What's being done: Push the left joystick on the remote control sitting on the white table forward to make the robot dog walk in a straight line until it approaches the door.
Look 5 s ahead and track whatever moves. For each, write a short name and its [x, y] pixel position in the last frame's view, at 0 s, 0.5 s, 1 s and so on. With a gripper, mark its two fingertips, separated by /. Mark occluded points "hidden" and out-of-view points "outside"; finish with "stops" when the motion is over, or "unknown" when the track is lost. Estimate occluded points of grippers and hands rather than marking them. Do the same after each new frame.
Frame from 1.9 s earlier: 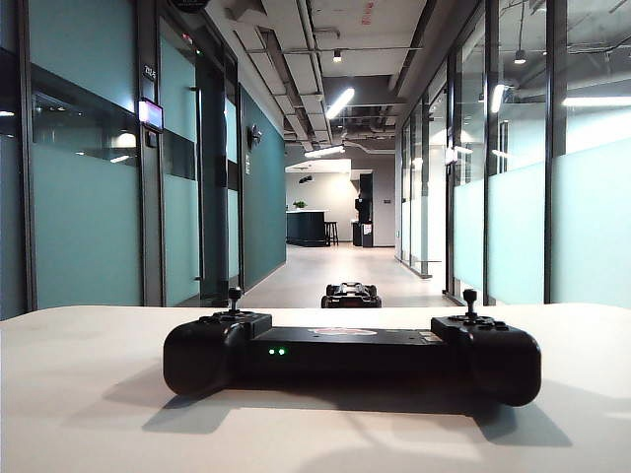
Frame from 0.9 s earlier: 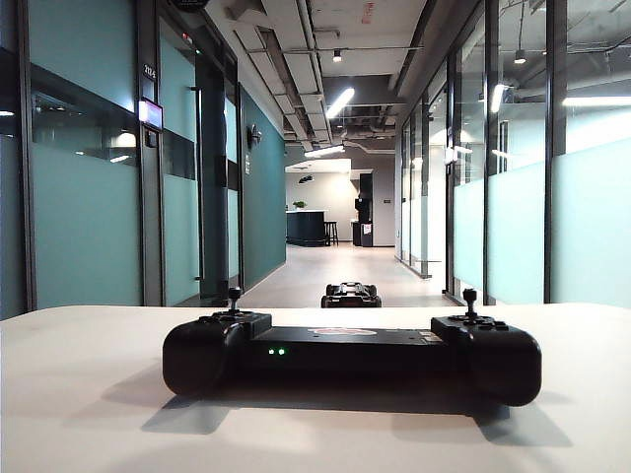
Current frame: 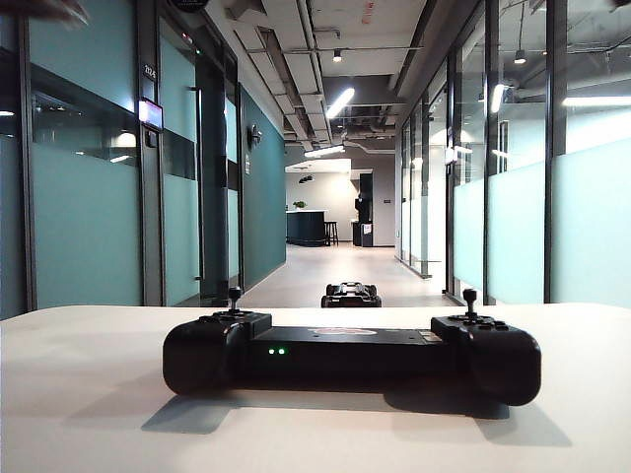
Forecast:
robot's left gripper: [75, 12]/[75, 12] [111, 26]/[111, 26] [124, 32]/[124, 32] [125, 31]/[125, 31] [128, 30]/[128, 30] [129, 32]/[129, 32] [129, 32]/[129, 32] [129, 33]/[129, 33] [170, 117]/[170, 117] [192, 187]/[192, 187] [243, 233]/[243, 233]
robot's right gripper: outside [538, 62]/[538, 62] [503, 133]/[504, 133] [443, 227]/[542, 253] [454, 310]/[568, 324] [442, 363]/[550, 371] [439, 381]/[530, 387] [462, 384]/[521, 386] [459, 382]/[521, 387] [460, 382]/[522, 387] [469, 384]/[531, 387]

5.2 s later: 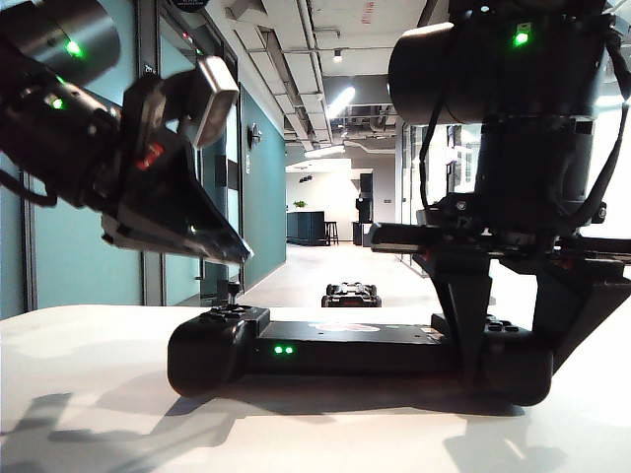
robot dog: [351, 297] [351, 297] [351, 297] [351, 296] [349, 295] [354, 288] [359, 279] [361, 274] [363, 268] stops
robot's left gripper: [249, 260]/[249, 260] [259, 279]/[259, 279] [261, 307]/[261, 307] [262, 304]/[262, 304] [264, 300]/[264, 300] [265, 301]/[265, 301] [265, 301]/[265, 301] [265, 301]/[265, 301] [265, 300]/[265, 300] [207, 72]/[207, 72] outside

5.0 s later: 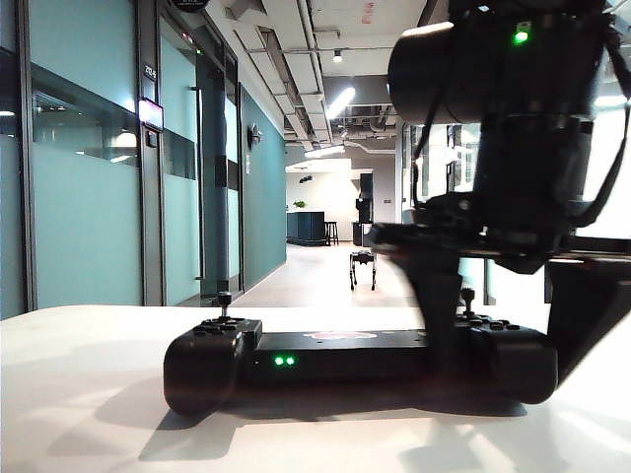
robot's right gripper: [451, 387]/[547, 387] [421, 277]/[517, 278] [538, 110]/[539, 110] [553, 58]/[554, 58] [558, 54]/[558, 54] stops

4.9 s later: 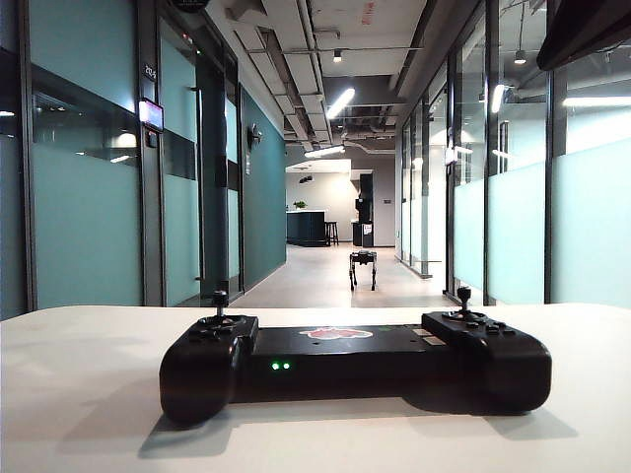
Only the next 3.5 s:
robot's right gripper: [559, 55]/[560, 55] [559, 55]/[559, 55] [599, 62]/[599, 62] outside outside outside outside outside

